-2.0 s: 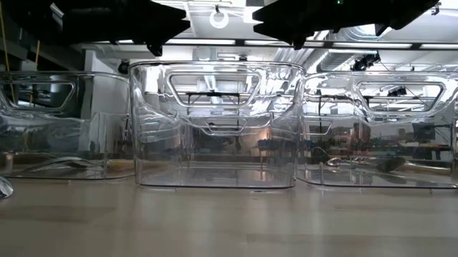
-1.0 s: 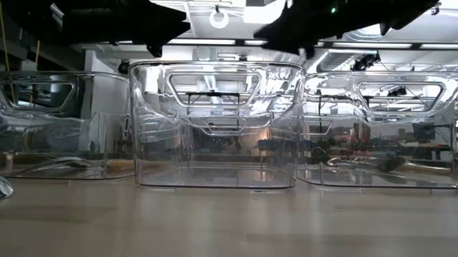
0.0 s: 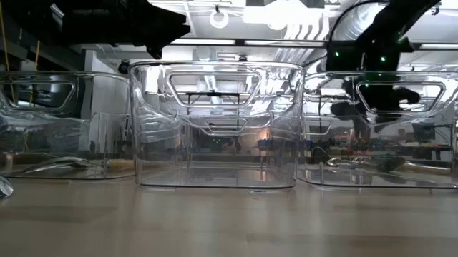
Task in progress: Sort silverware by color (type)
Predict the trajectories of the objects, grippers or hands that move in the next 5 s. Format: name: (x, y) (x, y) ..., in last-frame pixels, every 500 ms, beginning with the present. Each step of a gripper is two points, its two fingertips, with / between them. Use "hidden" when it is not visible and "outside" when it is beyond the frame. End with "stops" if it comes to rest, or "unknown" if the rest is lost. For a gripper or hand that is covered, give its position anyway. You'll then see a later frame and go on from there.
wooden-handled spoon: (415, 166) (415, 166) (415, 166) (415, 166) (414, 166) (402, 158) (335, 100) (300, 64) (280, 46) (260, 27) (246, 24)
robot's right gripper: (362, 136)/(377, 132) (387, 160)/(404, 156) (395, 162)/(408, 159) (406, 171)/(415, 169) (406, 171)/(410, 170) (388, 154)/(390, 153) (341, 103)/(342, 102) (298, 60)/(299, 61) (267, 33)/(267, 34) (257, 20)/(257, 22) (257, 10)/(256, 12)

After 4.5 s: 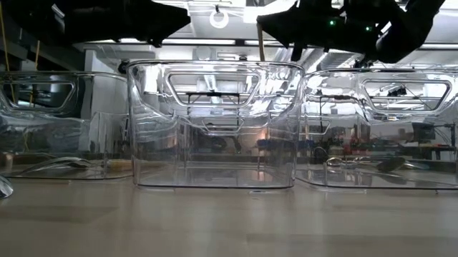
wooden-handled spoon: (260, 27) (246, 24) (232, 22) (221, 18) (222, 14) (222, 13) (208, 11) (178, 13) (170, 17) (151, 42) (110, 81)
robot's left gripper: (190, 19)/(188, 14) (193, 28)/(191, 22) (209, 35)/(207, 28) (218, 32)/(214, 24) (226, 30)/(225, 22) (232, 31)/(231, 26) (226, 38)/(226, 35) (182, 37)/(181, 35) (176, 41)/(175, 38) (149, 63)/(149, 60) (94, 96)/(94, 92)
robot's right gripper: (257, 20)/(257, 22) (257, 10)/(256, 12) (229, 9)/(229, 11) (219, 11)/(219, 12) (220, 0)/(220, 2) (219, 2)/(219, 4) (217, 7)/(218, 17) (233, 23)/(235, 32) (237, 35)/(241, 40) (243, 42)/(247, 47) (249, 37)/(254, 44)

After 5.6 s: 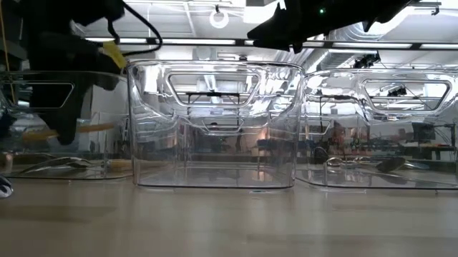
wooden-handled spoon: (87, 129) (80, 139) (76, 163) (75, 164) (74, 164) (74, 164) (74, 164) (77, 164) (82, 164) (86, 164) (87, 163)
clear plastic bin: (63, 126) (61, 119) (61, 121) (63, 126) (63, 126) (63, 126) (63, 126) (67, 126) (72, 126) (76, 127) (77, 127)
robot's left gripper: (69, 143)/(70, 142) (69, 150)/(72, 148) (69, 150)/(73, 146) (75, 140)/(79, 134) (126, 3)/outside outside outside outside outside outside outside

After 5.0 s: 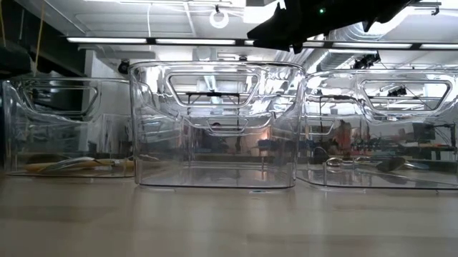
robot's left gripper: outside outside outside outside outside outside outside outside outside (174, 21)/(174, 20) (175, 15)/(175, 13)
robot's right gripper: (249, 37)/(254, 44) (249, 37)/(254, 44) (249, 37)/(254, 44) (249, 37)/(254, 44) (249, 37)/(254, 44) (249, 37)/(254, 44) (249, 37)/(254, 44) (249, 37)/(254, 44) (248, 35)/(253, 43) (232, 32)/(235, 40) (232, 18)/(235, 29)

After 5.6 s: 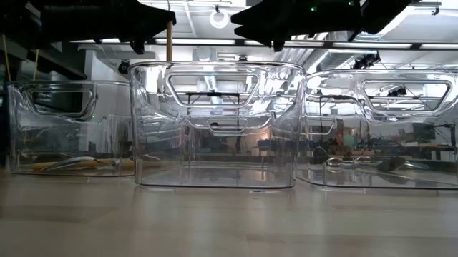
wooden-handled spoon: (170, 30) (150, 51) (130, 73) (99, 110) (87, 133) (72, 153) stops
clear plastic bin: (82, 128) (82, 128) (82, 128) (82, 128) (77, 128) (72, 128) stops
robot's left gripper: (176, 19)/(175, 17) (177, 28)/(177, 26) (146, 70)/(146, 68) (118, 108)/(118, 107) (112, 142)/(113, 142) (112, 143)/(113, 143) (167, 38)/(168, 35) (185, 22)/(185, 17) (190, 32)/(189, 28) stops
robot's right gripper: (233, 21)/(235, 31) (233, 25)/(236, 34) (251, 30)/(255, 38) (253, 30)/(257, 40) (253, 30)/(257, 39) (253, 30)/(257, 40) (253, 31)/(257, 40) (254, 31)/(256, 39) (258, 46)/(262, 52) (270, 56)/(276, 61) (276, 35)/(276, 44)

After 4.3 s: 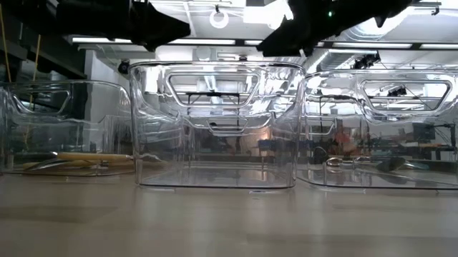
silver metal spoon: (351, 163) (351, 163) (351, 163) (351, 163) (351, 163) (351, 163) (351, 163) (351, 163) (351, 163) (348, 158) (328, 121)
robot's right gripper: (259, 51)/(264, 56) (276, 36)/(276, 46) (276, 35)/(276, 44) (276, 37)/(277, 47) (320, 106)/(334, 108) (344, 139)/(360, 139) (345, 154)/(361, 154) (346, 163)/(355, 162) (349, 164)/(352, 164) (345, 159)/(345, 159) (329, 126)/(330, 126)

